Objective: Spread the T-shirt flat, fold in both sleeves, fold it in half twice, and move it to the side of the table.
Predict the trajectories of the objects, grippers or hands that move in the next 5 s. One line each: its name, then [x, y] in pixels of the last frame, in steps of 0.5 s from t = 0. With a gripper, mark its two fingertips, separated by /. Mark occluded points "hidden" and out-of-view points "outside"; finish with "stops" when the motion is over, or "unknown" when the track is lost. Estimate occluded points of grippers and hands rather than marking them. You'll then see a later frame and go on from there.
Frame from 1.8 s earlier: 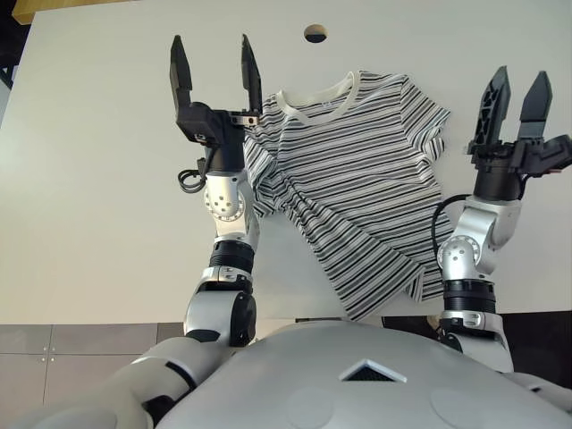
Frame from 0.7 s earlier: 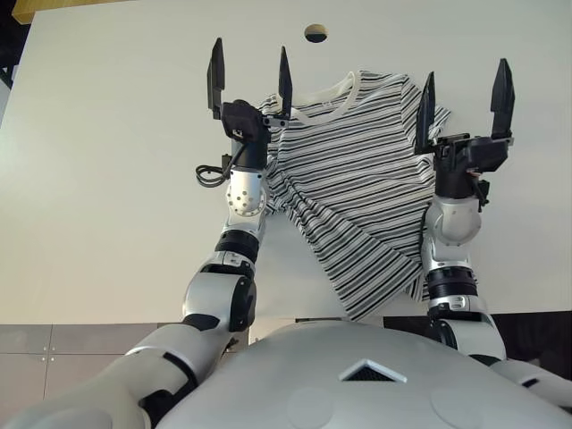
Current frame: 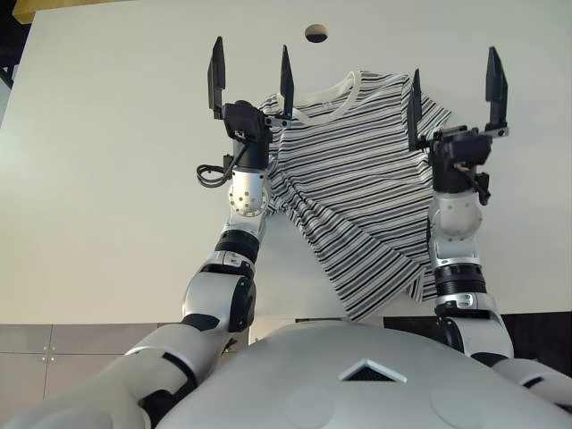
black and white striped T-shirt: [364, 185] [364, 184] [380, 182] [392, 179] [389, 178] [387, 177] [387, 177] [382, 183] [373, 192] [365, 201] [359, 202]
left gripper: [220, 36]/[285, 45] [220, 30]/[285, 35] [234, 27]/[291, 51] [249, 34]/[293, 74] [265, 83]/[282, 124] [220, 48]/[252, 93] [290, 123]/[304, 166] [344, 177]/[338, 219] [316, 141]/[317, 189] [289, 105]/[295, 158] [262, 81]/[272, 133]
right gripper: [417, 68]/[492, 46] [408, 100]/[431, 56] [417, 54]/[467, 25] [415, 37]/[480, 16] [370, 130]/[399, 98] [367, 125]/[407, 80] [459, 39]/[517, 19] [495, 12]/[555, 1] [465, 31]/[526, 2] [435, 51]/[498, 4] [424, 68]/[486, 16]

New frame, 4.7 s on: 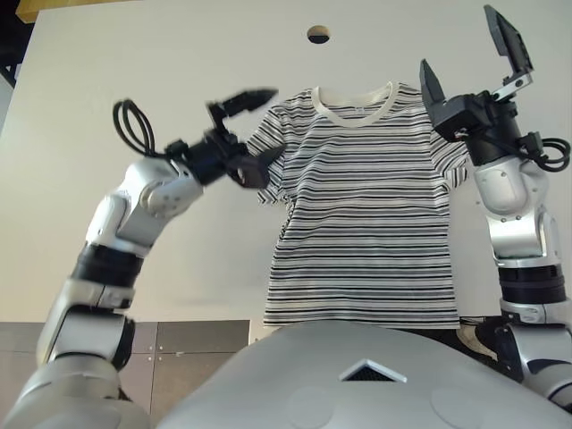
left gripper: [278, 90]/[287, 146] [251, 75]/[262, 125] [224, 59]/[237, 105] [185, 59]/[202, 104] [236, 91]/[235, 136] [245, 115]/[241, 139] [238, 118]/[236, 126] [250, 108]/[250, 113] [292, 89]/[297, 99] [254, 21]/[287, 46] [168, 4]/[221, 14]
right gripper: [423, 59]/[486, 4] [425, 73]/[486, 24] [428, 87]/[485, 43] [417, 103]/[471, 59] [415, 106]/[467, 61] [415, 106]/[467, 62] [416, 106]/[467, 62] [416, 104]/[467, 60] [427, 100]/[479, 55] [479, 90]/[528, 46] [488, 128]/[504, 86]

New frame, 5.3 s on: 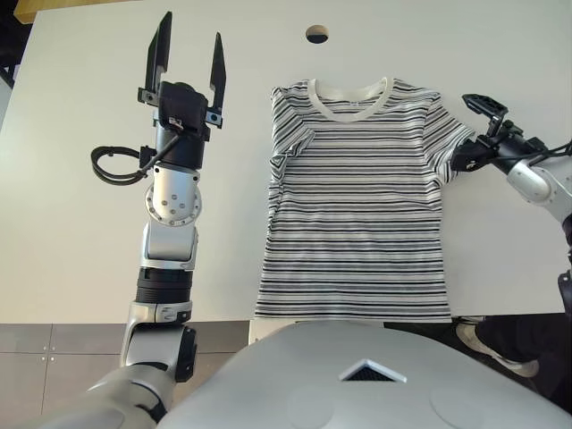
black and white striped T-shirt: [357, 199] [357, 199] [356, 201] [354, 202] [350, 206] [349, 206] [349, 206] [349, 206] [349, 202] [349, 198] [356, 150]
left gripper: [170, 11]/[218, 32] [175, 16]/[223, 38] [183, 25]/[229, 47] [190, 35]/[235, 55] [198, 43]/[240, 65] [231, 163]/[242, 191] [265, 253]/[257, 282] [287, 282]/[275, 312] [292, 272]/[283, 292] [297, 263]/[292, 271] [282, 140]/[282, 146]
right gripper: [461, 141]/[462, 96] [461, 145]/[461, 114] [451, 127]/[450, 108] [440, 110]/[439, 101] [398, 113]/[402, 99] [451, 190]/[468, 156] [442, 273]/[425, 245] [438, 299]/[420, 271] [429, 287]/[417, 269] [420, 275]/[414, 268] [442, 131]/[444, 125]

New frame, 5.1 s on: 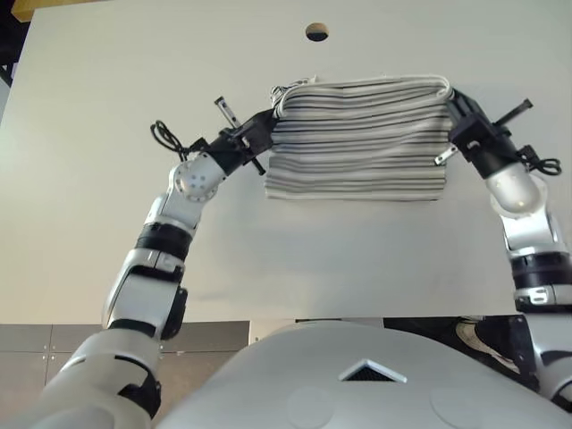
black and white striped T-shirt: [357, 139] [349, 135] [347, 136] [351, 165] [342, 202] [332, 198] [337, 176] stops
left gripper: [278, 110]/[279, 115] [267, 81]/[273, 94] [206, 71]/[229, 84] [175, 63]/[208, 76] [176, 54]/[210, 67] [185, 47]/[218, 60] [202, 30]/[236, 45] [235, 152]/[248, 179] [281, 202]/[274, 233] [295, 221]/[286, 238] [296, 231]/[290, 238]
right gripper: [448, 96]/[451, 89] [421, 92]/[433, 76] [418, 139]/[427, 117] [394, 222]/[391, 198] [343, 258]/[333, 232] [309, 190]/[305, 161] [303, 125]/[310, 92] [391, 215]/[398, 181] [395, 241]/[392, 209] [388, 238]/[382, 220] [391, 236]/[386, 229]

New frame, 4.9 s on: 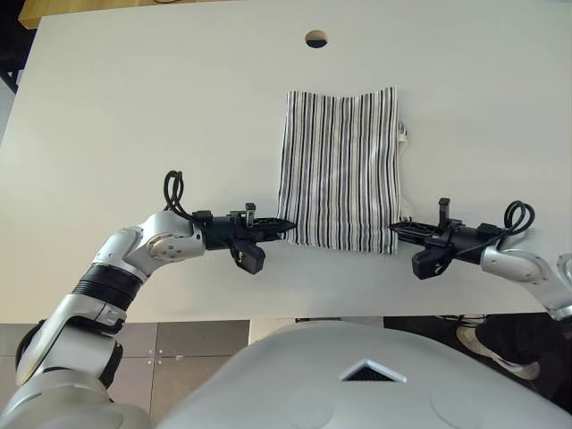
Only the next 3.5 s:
black and white striped T-shirt: [341, 171] [332, 191] [330, 173] [329, 156] [329, 151] [397, 132] [514, 107] [541, 112]
left gripper: [297, 225]/[291, 232] [292, 253]/[285, 260] [289, 189]/[286, 198] [285, 126]/[288, 135] [238, 77]/[262, 100] [166, 42]/[217, 63] [161, 46]/[219, 53] [180, 55]/[233, 58]
right gripper: [393, 232]/[389, 226] [383, 248]/[377, 241] [385, 192]/[383, 184] [386, 135]/[388, 126] [350, 133]/[364, 107] [400, 128]/[417, 103] [534, 101]/[548, 82] [565, 100]/[570, 82]

